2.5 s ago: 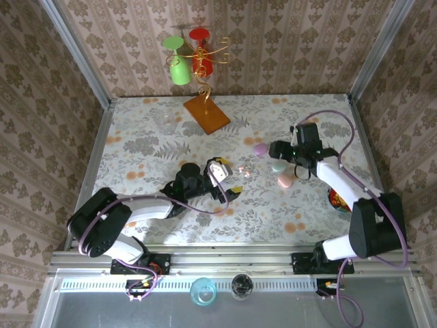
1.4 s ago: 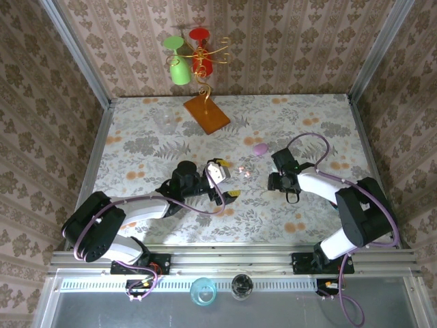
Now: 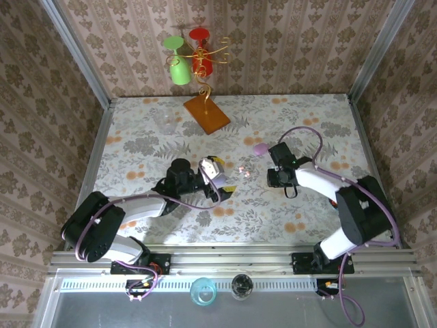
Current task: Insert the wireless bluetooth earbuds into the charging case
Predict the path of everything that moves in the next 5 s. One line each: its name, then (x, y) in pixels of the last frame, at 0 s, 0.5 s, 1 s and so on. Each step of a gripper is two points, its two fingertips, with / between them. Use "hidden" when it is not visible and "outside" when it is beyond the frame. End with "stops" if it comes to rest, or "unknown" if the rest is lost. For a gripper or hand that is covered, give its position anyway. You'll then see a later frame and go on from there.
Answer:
pink charging case: hidden (242, 177) (229, 184) (224, 189) (224, 189) (225, 189) stops
robot's left gripper: (225, 164)/(235, 186) (222, 174)/(226, 196) (223, 183)/(223, 201) (226, 187)/(225, 200) (227, 186)/(225, 199) (227, 186)/(226, 199) (227, 186)/(226, 199) (227, 187)/(226, 200) (227, 187)/(226, 200) (227, 189)/(226, 198) (227, 188)/(226, 195)
robot's right gripper: (272, 180)/(281, 180) (247, 181)/(253, 176) (229, 194)/(230, 186) (227, 199)/(228, 191) (228, 199)/(228, 190) (228, 199)/(229, 190) (228, 199)/(229, 190) (227, 197)/(227, 188) (228, 199)/(228, 190) (229, 200)/(230, 191) (229, 196)/(231, 180)

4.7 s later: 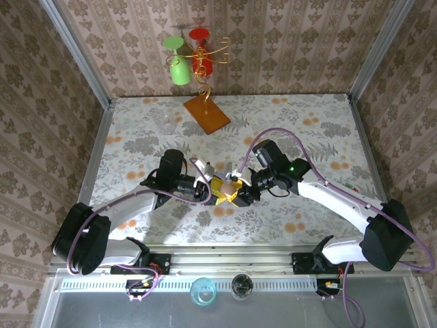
pink charging case: (227, 189) (227, 185) (225, 184) (221, 176) (218, 172) stops
robot's left gripper: (227, 190)/(226, 197) (226, 185)/(225, 193) (224, 186)/(224, 194) (218, 177)/(220, 185) stops
robot's right gripper: (229, 200)/(230, 188) (231, 191)/(234, 176) (232, 179)/(238, 164) (241, 166)/(250, 155) (255, 165)/(264, 167) (249, 167)/(255, 168) (247, 171)/(251, 172) (245, 170)/(250, 172) (244, 169)/(248, 171) stops

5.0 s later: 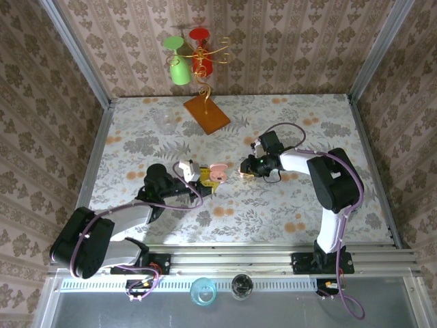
pink charging case: (218, 173) (218, 173) (218, 173) (220, 170) (221, 167) (226, 172) (228, 173) (224, 171) (218, 168) (213, 166) (211, 166)
pink earbud: (242, 175) (241, 176) (241, 176) hidden hidden (231, 179) (230, 179) (226, 177) (221, 174) (216, 172) (214, 172)
robot's left gripper: (216, 175)/(218, 182) (216, 175)/(218, 182) (216, 175)/(218, 182) (216, 174)/(219, 181) (218, 169)/(221, 176) (223, 174)/(224, 182) (227, 177)/(227, 185) (226, 175)/(226, 182) (221, 169)/(222, 177) (210, 168)/(212, 176) (208, 168)/(210, 176)
robot's right gripper: (241, 171)/(245, 172) (240, 172)/(244, 172) (240, 172)/(243, 172) (252, 164)/(255, 164) (261, 165)/(264, 164) (242, 176)/(244, 174) (231, 177)/(232, 175) (231, 176)/(233, 174) (234, 174)/(240, 165) (244, 160)/(255, 159) (237, 172)/(246, 174)

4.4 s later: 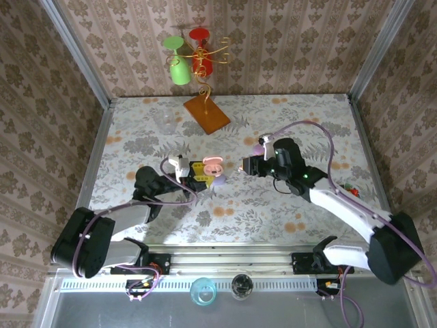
pink charging case: (213, 166) (211, 166) (210, 166) (209, 166) (210, 167) (209, 166) (205, 164) (192, 158) (184, 157) (177, 156) (177, 156)
pink earbud: (216, 172) (215, 172) (213, 172) (212, 172) (213, 172) (213, 172) (209, 169) (196, 162) (188, 160) (182, 159) (182, 159)
robot's left gripper: (212, 168)/(214, 176) (208, 168)/(210, 175) (208, 168)/(210, 176) (208, 168)/(210, 176) (208, 169)/(210, 176) (208, 169)/(210, 176) (205, 167)/(208, 174) (191, 161)/(195, 167) (177, 160)/(182, 165) stops
robot's right gripper: (244, 160)/(254, 158) (238, 170)/(247, 171) (234, 168)/(243, 170) (231, 161)/(240, 163) (234, 163)/(244, 163) (237, 166)/(246, 163) (248, 165)/(256, 162) (240, 162)/(248, 158) (238, 162)/(244, 157) stops

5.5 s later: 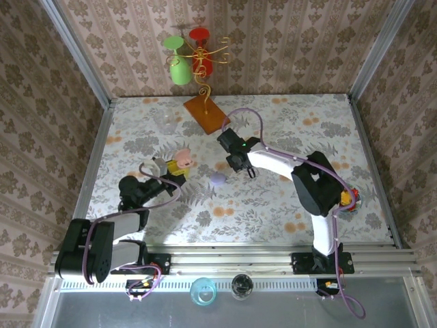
pink charging case: (184, 158) (196, 158) (208, 158) (215, 158) (215, 157) (215, 157) (215, 157) (214, 162) (213, 160) (212, 157) (212, 155)
pink earbud: (188, 163) (200, 163) (212, 163) (218, 163) hidden hidden hidden (217, 167) hidden hidden hidden
pink earbud: hidden hidden hidden (215, 158) (211, 158) (210, 159) (211, 160) (210, 165) hidden hidden hidden
robot's left gripper: (183, 163)/(188, 168) (198, 161)/(202, 166) (209, 159)/(213, 165) (213, 159)/(217, 166) (213, 159)/(217, 165) (213, 158)/(217, 165) (213, 158)/(217, 165) (213, 164)/(216, 171) (211, 162)/(214, 170) (209, 158)/(212, 165) (210, 154)/(214, 161)
robot's right gripper: (241, 160)/(245, 159) (244, 161)/(247, 161) (228, 151)/(231, 151) (215, 155)/(218, 155) (212, 156)/(215, 155) (211, 157)/(214, 157) (212, 156)/(219, 155) (210, 147)/(218, 144) (210, 155)/(218, 152) (219, 150)/(226, 153) (213, 153)/(214, 157)

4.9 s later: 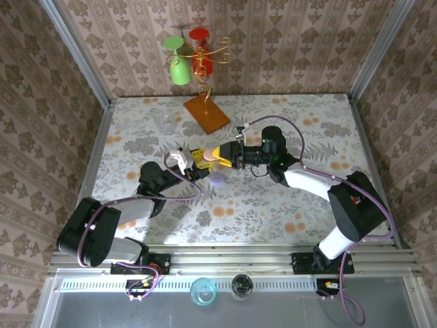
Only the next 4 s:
pink charging case: (212, 155) (213, 154) (239, 161) (247, 173) stops
robot's left gripper: (210, 154)/(214, 161) (209, 151)/(215, 161) (208, 157)/(218, 180) (211, 169)/(218, 191) (206, 165)/(215, 187) (155, 150)/(178, 160) (137, 159)/(161, 162) (133, 157)/(156, 158) (133, 157)/(156, 157)
robot's right gripper: (213, 154)/(215, 158) (216, 153)/(216, 155) (241, 159)/(243, 161) (249, 172)/(252, 174) (251, 168)/(263, 174) (280, 148)/(305, 147) (295, 151)/(319, 152) (291, 149)/(314, 149) (291, 149)/(314, 149)

